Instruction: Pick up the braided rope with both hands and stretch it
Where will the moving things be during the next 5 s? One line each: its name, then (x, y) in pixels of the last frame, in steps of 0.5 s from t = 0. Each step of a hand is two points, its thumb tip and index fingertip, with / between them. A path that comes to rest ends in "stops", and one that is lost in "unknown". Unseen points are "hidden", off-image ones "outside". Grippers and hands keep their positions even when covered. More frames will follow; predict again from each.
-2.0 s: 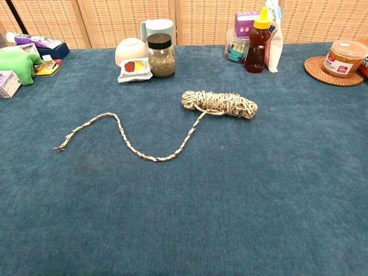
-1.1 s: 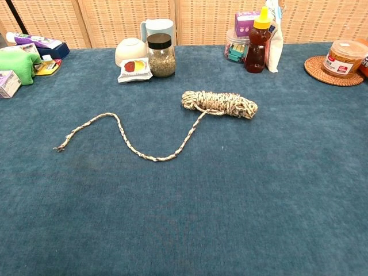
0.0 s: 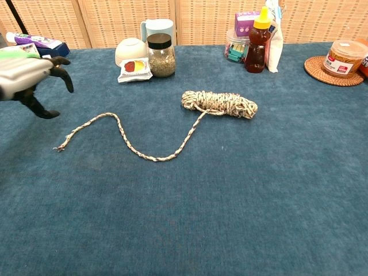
braided rope bundle: (200, 110) (200, 110) (200, 110) (200, 110) (200, 110) (200, 110) (199, 109) (198, 109) (195, 106) (188, 100) (188, 99)
left robot hand: (59, 114)/(72, 91) (92, 118)/(101, 102) (106, 119)/(114, 106) (112, 119)/(118, 110) (114, 119)/(118, 114) (115, 119)/(118, 115) (112, 116)/(114, 112) (103, 106)/(105, 103) (93, 76)/(94, 72) (64, 33)/(66, 29) (65, 28)/(67, 25)
right robot hand: outside outside outside outside outside outside outside outside outside (286, 122)/(262, 63) (254, 120)/(238, 68)

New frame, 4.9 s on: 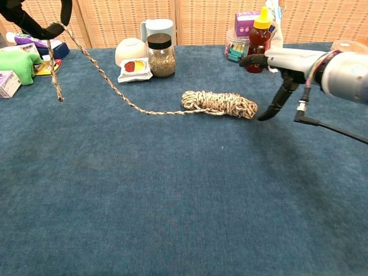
braided rope bundle: (187, 99) (190, 101) (189, 99) (188, 98) (189, 94) (196, 90) (206, 98) (214, 123) (203, 123) (195, 84) (201, 39)
left robot hand: (62, 27)/(64, 24) (75, 32)/(77, 29) (72, 26)/(74, 24) (70, 27)/(72, 24) (68, 22)/(69, 19) (76, 19)/(77, 16) (103, 10)/(105, 8) (149, 0)/(151, 0) (163, 0)/(165, 0) (154, 22)/(157, 20) (146, 57)/(149, 53)
right robot hand: (259, 119)/(240, 65) (237, 123)/(229, 77) (225, 122)/(218, 78) (222, 120)/(219, 95) (224, 107)/(221, 93) (232, 104)/(228, 89) (236, 114)/(229, 98) (234, 144)/(221, 125) (225, 145)/(208, 120) (213, 107)/(204, 79) (210, 54)/(211, 32)

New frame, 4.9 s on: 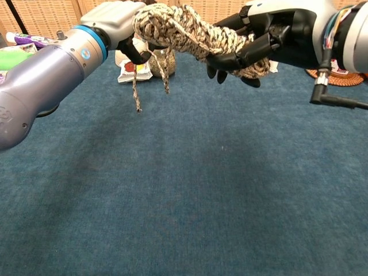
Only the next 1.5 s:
braided rope bundle: (197, 43) (214, 25) (230, 34) (242, 41)
left robot hand: (148, 55)/(151, 50) (137, 67)/(139, 64) (129, 62)/(131, 58) (123, 57)/(125, 53)
right robot hand: (207, 60)/(206, 37) (222, 29)/(230, 15) (242, 39)/(251, 26) (259, 47)/(268, 34)

